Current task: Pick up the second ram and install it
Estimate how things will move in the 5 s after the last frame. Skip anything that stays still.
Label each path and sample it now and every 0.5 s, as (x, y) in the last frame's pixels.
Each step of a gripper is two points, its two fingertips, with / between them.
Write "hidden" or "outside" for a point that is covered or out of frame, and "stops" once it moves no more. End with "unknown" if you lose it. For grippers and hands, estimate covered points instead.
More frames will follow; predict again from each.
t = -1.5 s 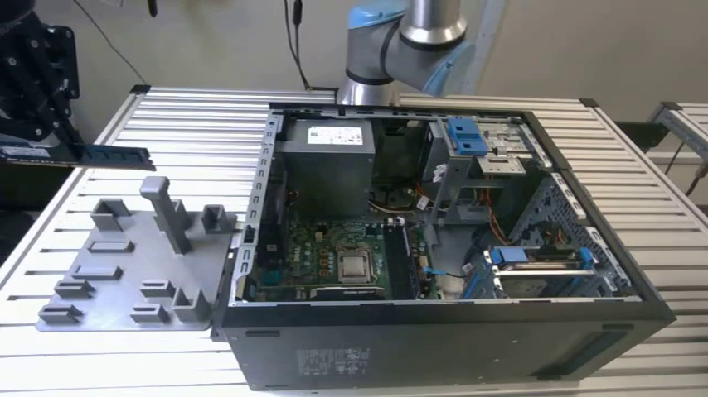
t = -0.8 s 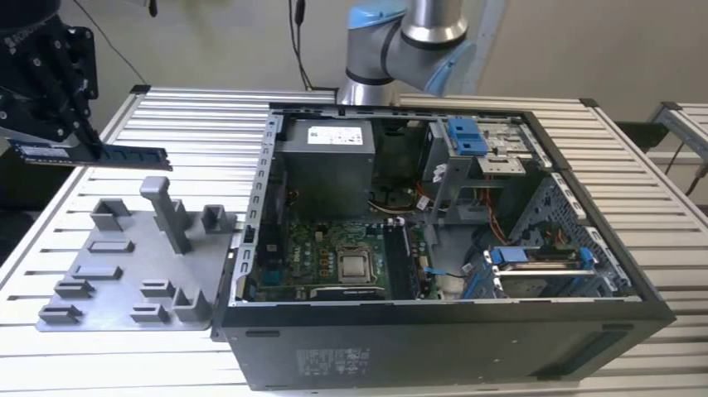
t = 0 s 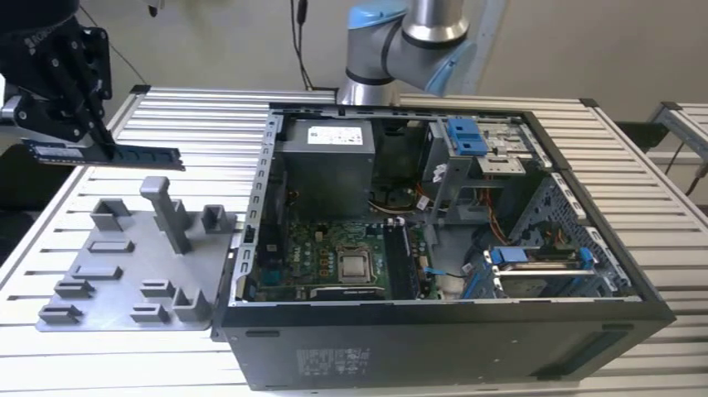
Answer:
RAM stick with white label: (106, 156) (112, 156) (117, 156) (123, 156) (128, 156) (134, 156) (137, 156) (142, 156) (155, 156) (168, 156) (179, 156)
gripper: (103, 155)/(101, 159) (110, 155)/(108, 159) (116, 155)/(114, 159) (121, 155)/(119, 159) (125, 155)/(123, 159) (130, 155)/(128, 159) (134, 155)/(132, 159) (137, 155)/(136, 159) (149, 156)/(147, 159) (164, 156)/(163, 159) (176, 156)/(175, 159)

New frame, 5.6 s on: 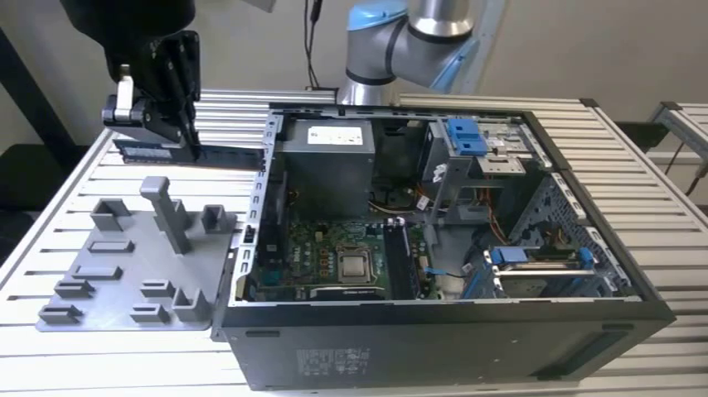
RAM stick with white label: (190, 156) (197, 156) (202, 156) (208, 156) (214, 156) (219, 156) (225, 156) (230, 156) (235, 156) (240, 156) (243, 156)
gripper: (188, 156)/(186, 159) (194, 156)/(193, 159) (200, 156)/(199, 159) (207, 156)/(205, 159) (212, 156)/(211, 159) (217, 156)/(216, 159) (222, 156)/(221, 159) (227, 156)/(226, 159) (232, 156)/(231, 159) (236, 156)/(235, 159) (240, 156)/(239, 159)

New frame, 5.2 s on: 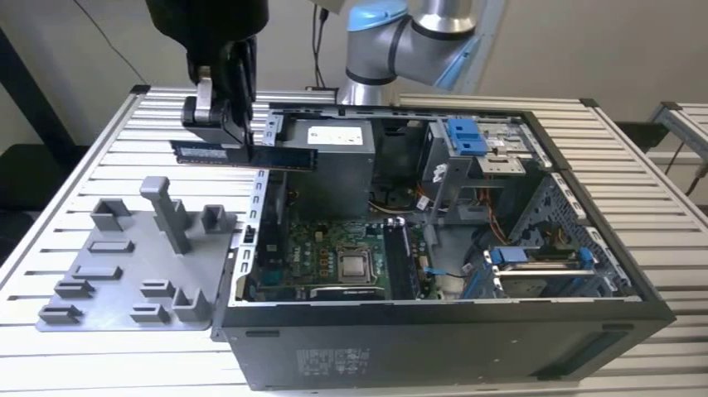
RAM stick with white label: (244, 156) (249, 156) (257, 156) (269, 156) (279, 156) (287, 156) (293, 156) (299, 156) (306, 156) (312, 156) (322, 156)
gripper: (242, 156)/(241, 159) (245, 156)/(244, 159) (252, 156)/(251, 159) (264, 156)/(264, 159) (275, 156)/(274, 159) (282, 156)/(282, 159) (288, 156)/(288, 159) (295, 156)/(294, 159) (301, 156)/(300, 159) (307, 156)/(306, 159) (317, 156)/(317, 159)

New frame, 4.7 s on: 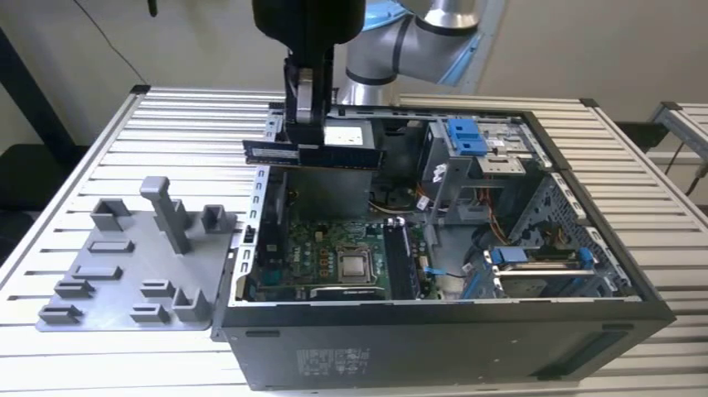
RAM stick with white label: (314, 156) (327, 156) (343, 156) (363, 156) (383, 156) (404, 156) (414, 153) (419, 147) (423, 141) (428, 135) (430, 130)
gripper: (310, 156)/(309, 159) (322, 156)/(322, 159) (338, 156)/(338, 159) (359, 156)/(359, 159) (378, 156)/(378, 159) (397, 156)/(398, 159) (418, 156)/(419, 159) (435, 156)/(435, 160) (435, 152)/(436, 155) (430, 139)/(431, 142) (425, 127)/(426, 130)

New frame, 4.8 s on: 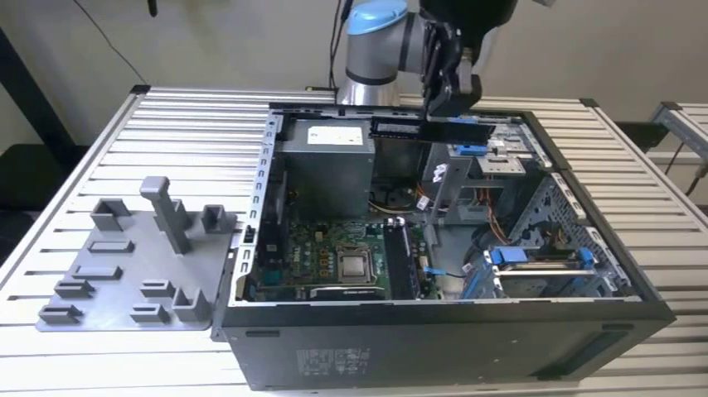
gripper: (427, 132)/(428, 135) (423, 122)/(424, 124) stops

